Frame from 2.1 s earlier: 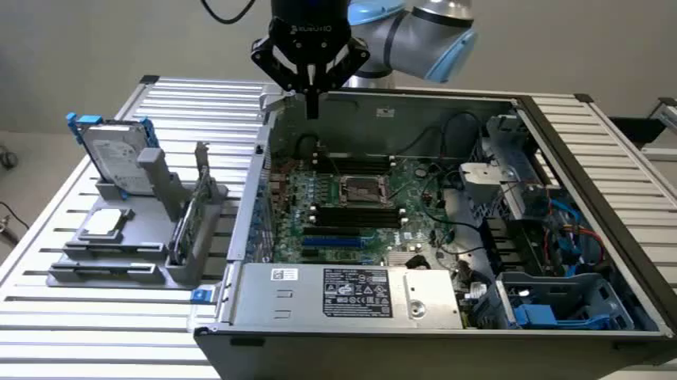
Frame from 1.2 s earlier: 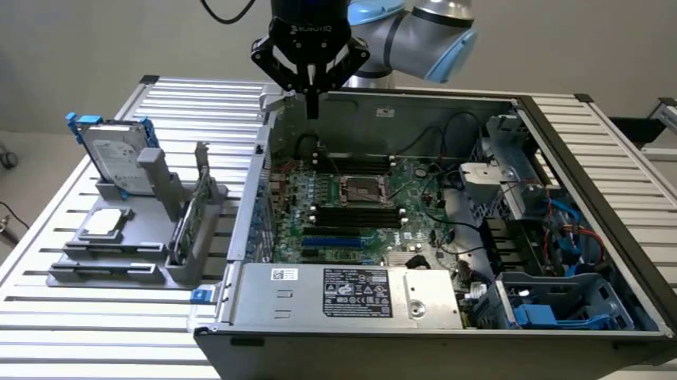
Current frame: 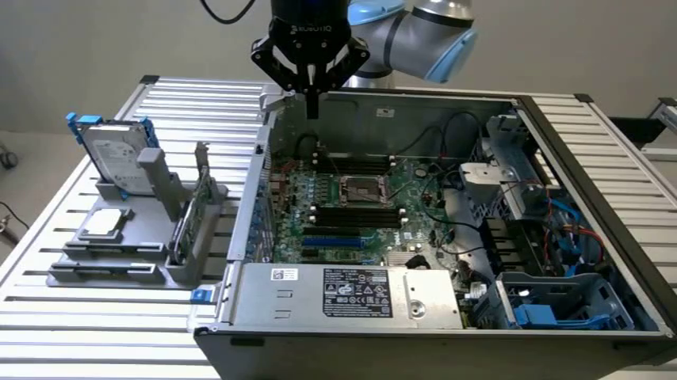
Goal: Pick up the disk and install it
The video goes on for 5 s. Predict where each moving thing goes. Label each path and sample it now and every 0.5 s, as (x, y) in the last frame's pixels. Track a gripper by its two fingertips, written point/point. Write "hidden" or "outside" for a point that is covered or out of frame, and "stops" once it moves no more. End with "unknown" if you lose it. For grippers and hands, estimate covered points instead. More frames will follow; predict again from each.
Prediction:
gripper: (313, 119)/(313, 119) (313, 119)/(313, 119) (313, 119)/(313, 119) (313, 119)/(313, 119) (313, 119)/(313, 119) (313, 119)/(313, 119) (313, 119)/(313, 119) (313, 119)/(313, 119) (313, 119)/(313, 119) (313, 119)/(312, 119) (298, 118)/(297, 118)

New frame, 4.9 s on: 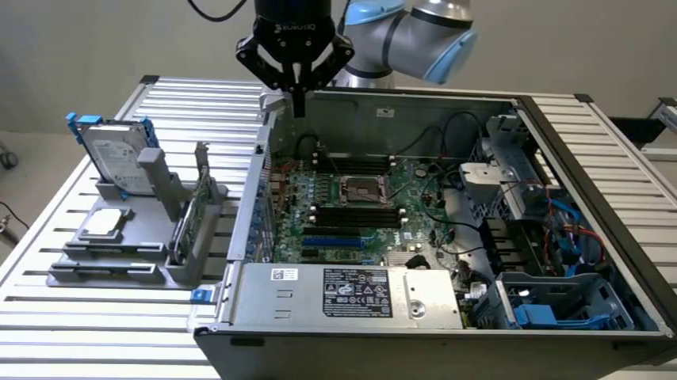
gripper: (301, 118)/(301, 118) (283, 116)/(283, 116) (264, 115)/(264, 115) (246, 114)/(245, 114) (227, 113)/(227, 113) (209, 112)/(209, 112) (192, 111)/(192, 111) (176, 108)/(175, 108) (160, 105)/(160, 105) (145, 102)/(144, 102) (131, 100)/(131, 100)

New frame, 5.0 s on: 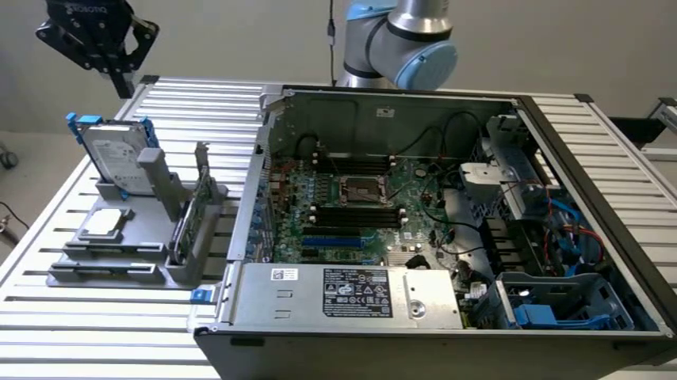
gripper: (131, 100)/(131, 100) (118, 98)/(118, 98) (105, 99)/(104, 99) (90, 101)/(90, 101) (81, 101)/(81, 101) stops

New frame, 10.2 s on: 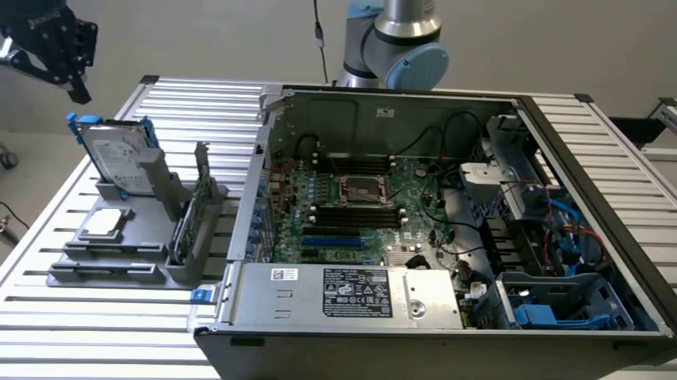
gripper: (86, 106)/(85, 106) (86, 106)/(86, 106) (86, 106)/(86, 107) (87, 107)/(86, 107) (87, 107)/(87, 107) (87, 107)/(87, 108) (90, 103)/(85, 112) (93, 103)/(83, 118) (95, 108)/(86, 123) (97, 113)/(88, 128) (100, 118)/(89, 133)

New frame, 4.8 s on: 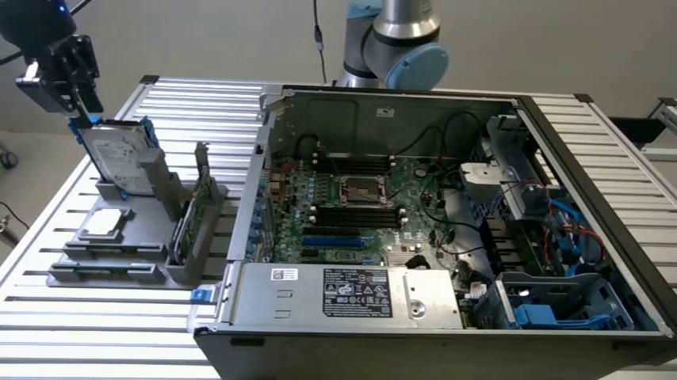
gripper: (99, 116)/(89, 131) (101, 121)/(91, 136) (103, 126)/(93, 141) (106, 129)/(95, 145) (107, 132)/(97, 148) stops

